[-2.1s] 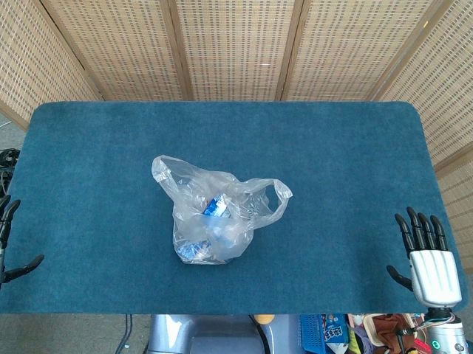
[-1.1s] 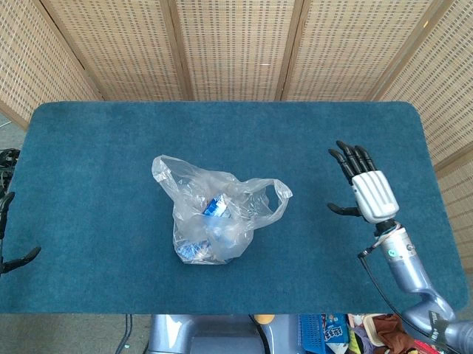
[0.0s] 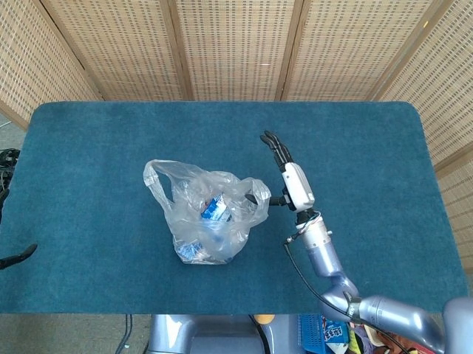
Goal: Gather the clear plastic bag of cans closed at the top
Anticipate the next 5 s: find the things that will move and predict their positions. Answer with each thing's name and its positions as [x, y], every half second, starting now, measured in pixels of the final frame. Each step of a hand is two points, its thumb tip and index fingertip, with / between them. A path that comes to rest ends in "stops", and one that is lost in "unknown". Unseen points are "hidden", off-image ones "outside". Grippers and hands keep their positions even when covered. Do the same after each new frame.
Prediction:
clear plastic bag of cans: [209, 212] [207, 212] [210, 213] [217, 214] [215, 214] [213, 214] [213, 214] [214, 214] [217, 214] stops
left robot hand: [36, 245]/[8, 190] [35, 244]/[7, 190] [37, 245]/[10, 190] [52, 245]/[29, 189] [99, 245]/[87, 184] [127, 236]/[132, 182] [131, 235]/[148, 188] [144, 231]/[166, 186] [161, 229]/[190, 181] [178, 224]/[208, 176] [181, 212]/[203, 171]
right robot hand: [246, 195]/[261, 136] [237, 187]/[259, 127] [254, 177]/[276, 122] [280, 172]/[279, 133] [271, 180]/[263, 142] [268, 179]/[259, 141] [269, 180]/[260, 142] [269, 182]/[260, 144] [270, 182]/[261, 145] [270, 184]/[260, 147] [274, 185]/[265, 149]

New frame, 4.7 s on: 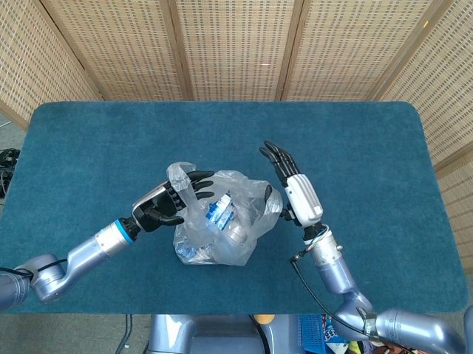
clear plastic bag of cans: [222, 215] [220, 214] [220, 214] [222, 215] [219, 216] [218, 217] [216, 218] [214, 218] [214, 220] stops
left robot hand: [184, 220]/[214, 173] [178, 206]/[195, 170] [177, 200]/[191, 170] [183, 210]/[211, 181] [191, 228]/[217, 201] [205, 237]/[229, 209] [215, 240]/[238, 206] [234, 243]/[251, 203] [243, 248]/[258, 207] [252, 249]/[264, 211] [260, 247]/[268, 214]
right robot hand: [269, 185]/[259, 149] [277, 185]/[268, 149] [282, 185]/[274, 149] [279, 184]/[270, 147] [270, 180]/[259, 140] [260, 181]/[246, 140] [253, 185]/[238, 145] [244, 188]/[225, 149] [238, 190]/[218, 152] [231, 193]/[210, 155] [224, 197]/[201, 160]

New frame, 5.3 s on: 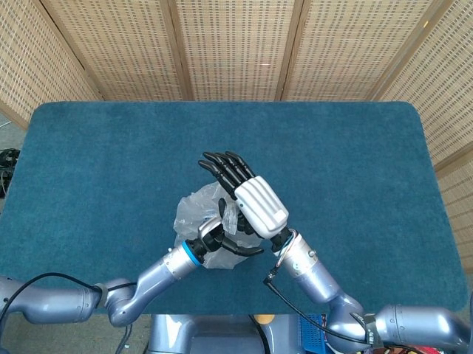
clear plastic bag of cans: [215, 224] [215, 224] [217, 222] [221, 219] [222, 218] [222, 216] [217, 214] [208, 211] [206, 212] [204, 215] [196, 219]
left robot hand: [263, 250]/[268, 217] [263, 250]/[270, 216] [261, 245]/[273, 208] [259, 243]/[278, 203] [255, 241]/[279, 199] [247, 233]/[275, 190] [232, 216]/[263, 174] [213, 201]/[245, 168] [220, 204]/[216, 221] [211, 218]/[200, 230] [201, 231]/[203, 231]
right robot hand: [222, 198]/[198, 161] [219, 213]/[203, 165] [228, 226]/[213, 164] [246, 222]/[234, 159] [265, 219]/[260, 157] [304, 212]/[306, 152] [348, 209]/[358, 154] [375, 217]/[391, 164] [378, 226]/[395, 175] [377, 241]/[396, 190] [381, 245]/[404, 194]

